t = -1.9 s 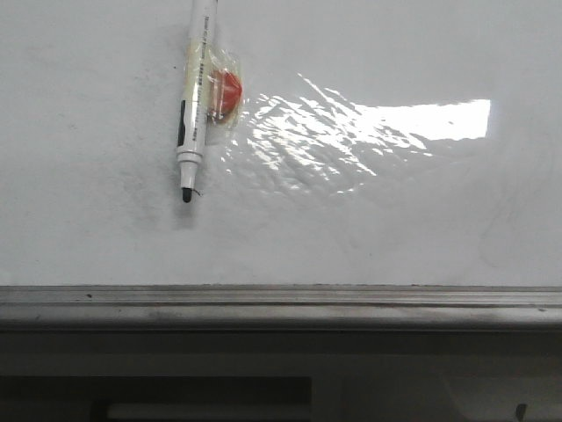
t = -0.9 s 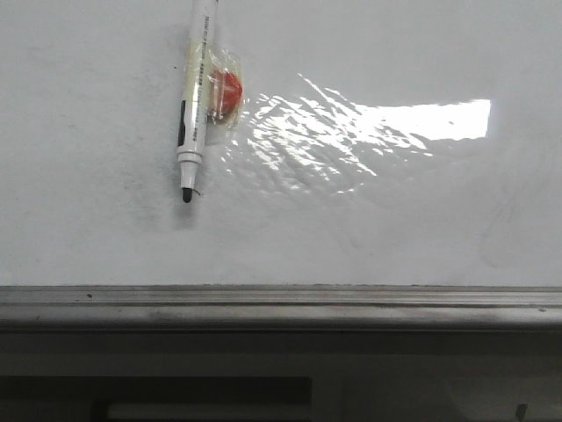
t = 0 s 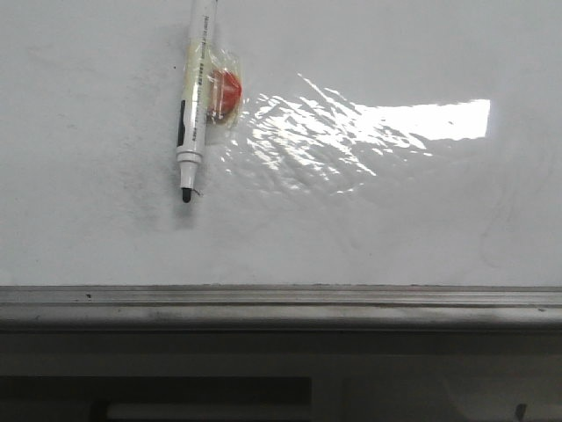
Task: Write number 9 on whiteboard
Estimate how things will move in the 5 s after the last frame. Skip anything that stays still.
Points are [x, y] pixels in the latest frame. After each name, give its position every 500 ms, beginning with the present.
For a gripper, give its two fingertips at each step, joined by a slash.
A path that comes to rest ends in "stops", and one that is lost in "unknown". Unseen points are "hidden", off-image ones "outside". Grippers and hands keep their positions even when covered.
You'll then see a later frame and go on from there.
white marker with taped red magnet: [197, 93] [197, 93] [197, 93] [199, 93] [199, 92] [199, 91] [199, 88] [201, 79] [195, 77] [186, 78] [180, 82]
left gripper: outside outside outside outside outside outside [181, 178]/[158, 172] [123, 203]/[110, 162] [125, 199]/[113, 157] [120, 203]/[109, 162] [127, 187]/[119, 152]
right gripper: outside outside outside outside outside outside outside outside [213, 20]/[290, 37] [147, 28]/[251, 33] [171, 11]/[247, 13]

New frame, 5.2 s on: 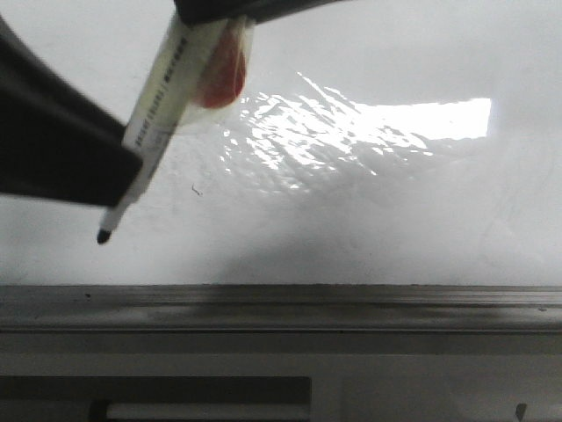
white marker with taped red magnet: [177, 84] [377, 37] [348, 4] [373, 9] [370, 40] [367, 4] [442, 116] [407, 42] [272, 42] [189, 32] [184, 54]
left gripper: [130, 181]/[123, 148] outside outside outside outside outside outside outside outside [224, 103]/[184, 55] [223, 125]/[180, 82]
right gripper: [181, 4]/[246, 5] outside outside outside [381, 4]/[411, 2] outside [439, 84]/[472, 63] outside outside outside outside

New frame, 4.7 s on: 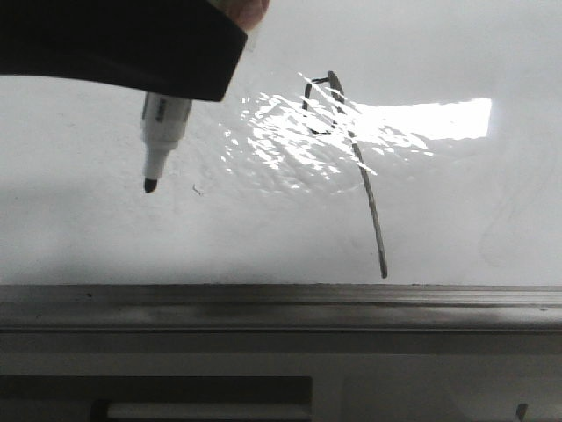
white marker with taped red magnet: [187, 22] [182, 75] [170, 113] [180, 105] [191, 98] [208, 113] [219, 123] [220, 126] stops
left gripper: [234, 67]/[191, 26] [215, 164]/[172, 119] [207, 202]/[165, 158] [215, 164]/[176, 146] [222, 127]/[186, 134] [242, 139]/[204, 146] [259, 131]/[203, 144] [282, 100]/[190, 134] outside outside outside

